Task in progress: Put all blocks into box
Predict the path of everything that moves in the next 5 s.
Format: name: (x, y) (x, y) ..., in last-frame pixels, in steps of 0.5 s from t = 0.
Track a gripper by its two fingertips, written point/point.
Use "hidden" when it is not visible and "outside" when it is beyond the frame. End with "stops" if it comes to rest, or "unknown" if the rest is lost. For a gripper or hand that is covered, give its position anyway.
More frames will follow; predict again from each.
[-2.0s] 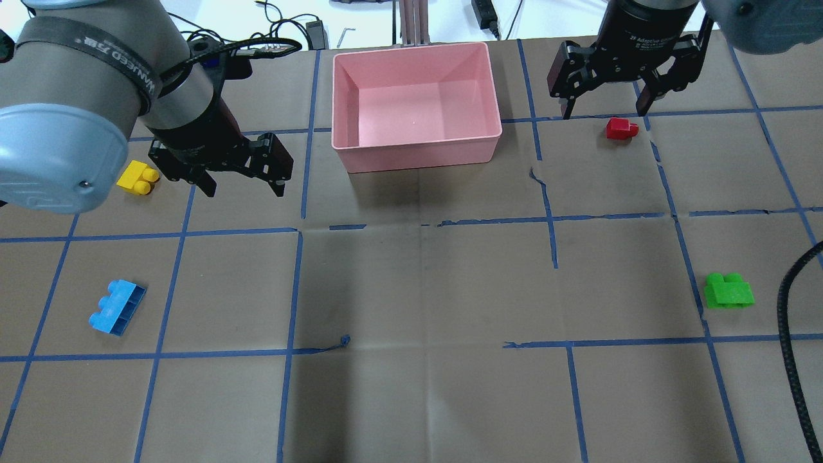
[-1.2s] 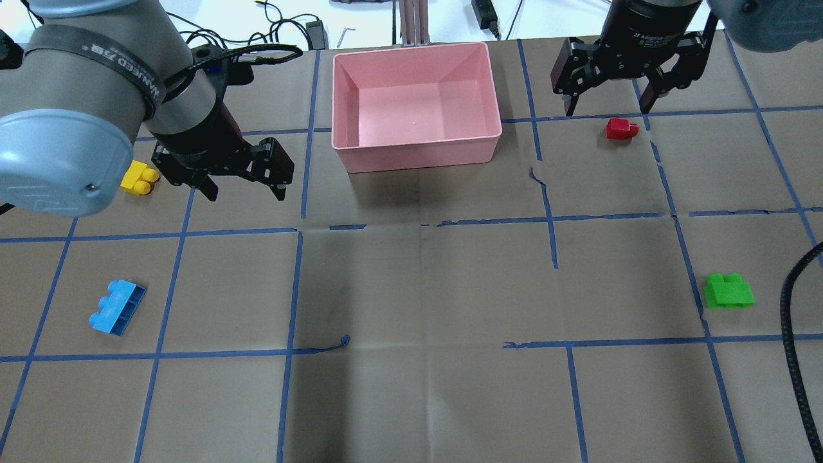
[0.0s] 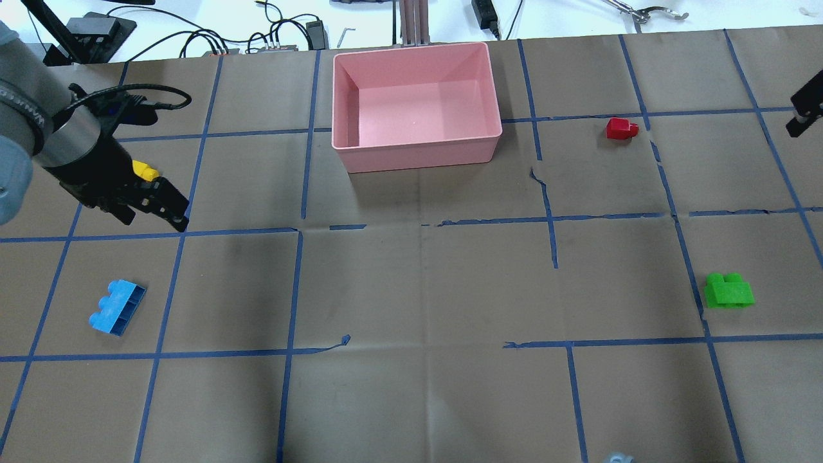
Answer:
blue block: (117, 307) (117, 307) (117, 307) (117, 307) (117, 307) (118, 308) (121, 309) (117, 292) (124, 255) (183, 191) (269, 142)
green block: (728, 291) (728, 291) (728, 291) (728, 291) (728, 291) (728, 291) (728, 291) (736, 280) (764, 241) (781, 177) (780, 139)
robot's left gripper: (135, 219)/(187, 224) (91, 253)/(132, 266) (81, 275)/(115, 290) (93, 292)/(126, 305) (103, 301)/(134, 314) (108, 304)/(135, 315) (118, 309)/(130, 313) (117, 304)/(123, 306) (116, 279)/(122, 282) (170, 197)/(178, 197) (275, 119)/(283, 117)
robot's right gripper: (786, 130)/outside (782, 198)/outside (755, 250)/(811, 244) (725, 272)/(778, 268) (710, 276)/(761, 278) (707, 281)/(755, 284) (704, 284)/(748, 288) (708, 284)/(744, 287) (734, 248)/(772, 251) (761, 171)/(803, 172) (743, 122)/(788, 120)

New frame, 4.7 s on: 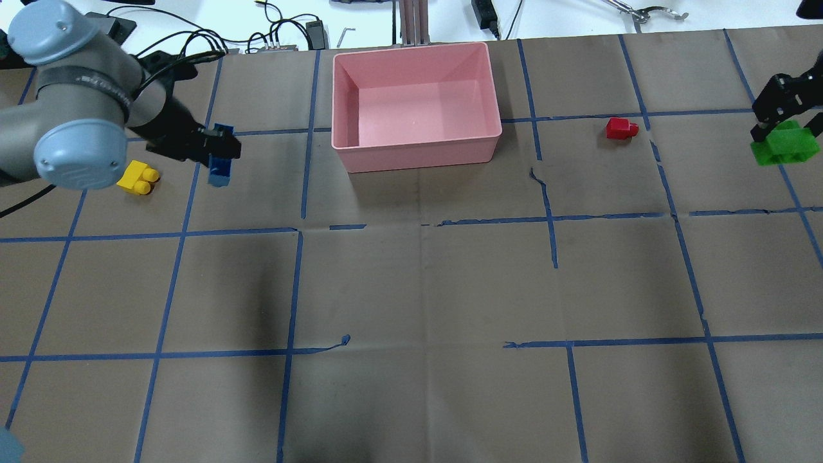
blue block: (221, 156) (303, 133) (384, 110) (421, 108) (433, 117) stops
green block: (784, 143) (777, 136) (770, 129) (745, 121) (711, 112) (570, 70) (486, 76) (448, 86) (456, 105) (464, 122) (464, 123)
robot's left gripper: (212, 165)/(220, 165) (315, 91)/(322, 88) (375, 66)/(384, 63) (370, 93)/(407, 80) (279, 99)/(323, 99) (153, 151)/(195, 165) (110, 173)/(145, 192) (114, 183)/(145, 202) (114, 177)/(145, 196) (117, 175)/(147, 194) (125, 178)/(151, 194)
robot's right gripper: (755, 141)/(799, 141) (740, 120)/(784, 118) (738, 121)/(782, 119) (735, 120)/(780, 118) (685, 106)/(730, 105) (540, 64)/(581, 64) (447, 65)/(481, 66) (428, 85)/(470, 87) (431, 79)/(475, 81) (433, 77)/(478, 78) (492, 50)/(541, 50)

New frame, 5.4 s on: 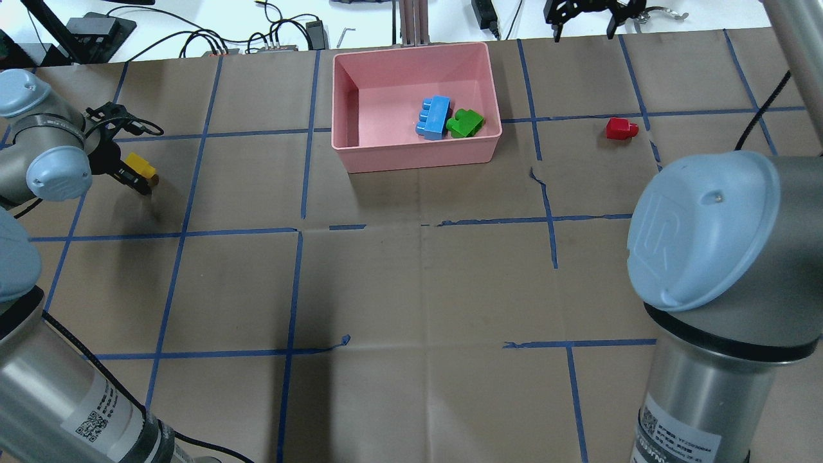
yellow block: (138, 170) (131, 157) (175, 123) (282, 90) (372, 66) (425, 82) (434, 85) stops
red block: (621, 129) (621, 129) (621, 129) (622, 129) (624, 128) (625, 127) (625, 127) (623, 126) (620, 111) (601, 72) (531, 66)
robot's left gripper: (134, 183)/(145, 190) (138, 173)/(143, 176) (194, 137)/(200, 138) (298, 95)/(305, 93) (381, 50)/(389, 44) (387, 57)/(417, 32) (349, 75)/(389, 54) (265, 107)/(317, 107) (211, 137)/(269, 142) (119, 159)/(185, 159) (134, 177)/(198, 170)
robot's right gripper: (561, 41)/(610, 38) (609, 68)/(653, 61) (620, 100)/(652, 82) (615, 124)/(635, 96) (621, 136)/(639, 107) (626, 141)/(644, 114) (624, 142)/(639, 118) (626, 137)/(632, 127) (627, 127)/(634, 117) (605, 87)/(617, 78) (511, 61)/(528, 56)

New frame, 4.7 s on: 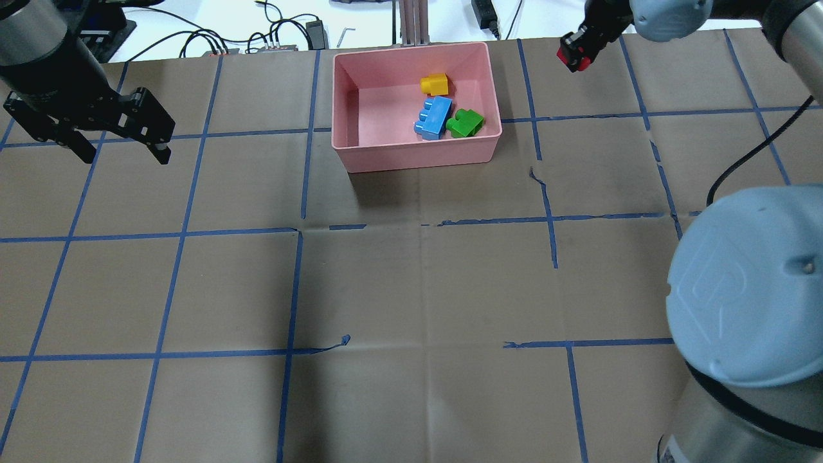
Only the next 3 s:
red block: (574, 55) (501, 74) (454, 91) (462, 100) (465, 94) stops
robot's left gripper: (103, 161)/(170, 160) (152, 186)/(213, 178) (132, 184)/(195, 183) (150, 170)/(212, 173) (171, 163)/(233, 169) stops
robot's right gripper: (570, 71)/(584, 64) (474, 69)/(490, 66) (433, 101)/(454, 101) (421, 93)/(465, 93) (460, 74)/(509, 75) (545, 82)/(602, 81) (573, 126)/(640, 127)

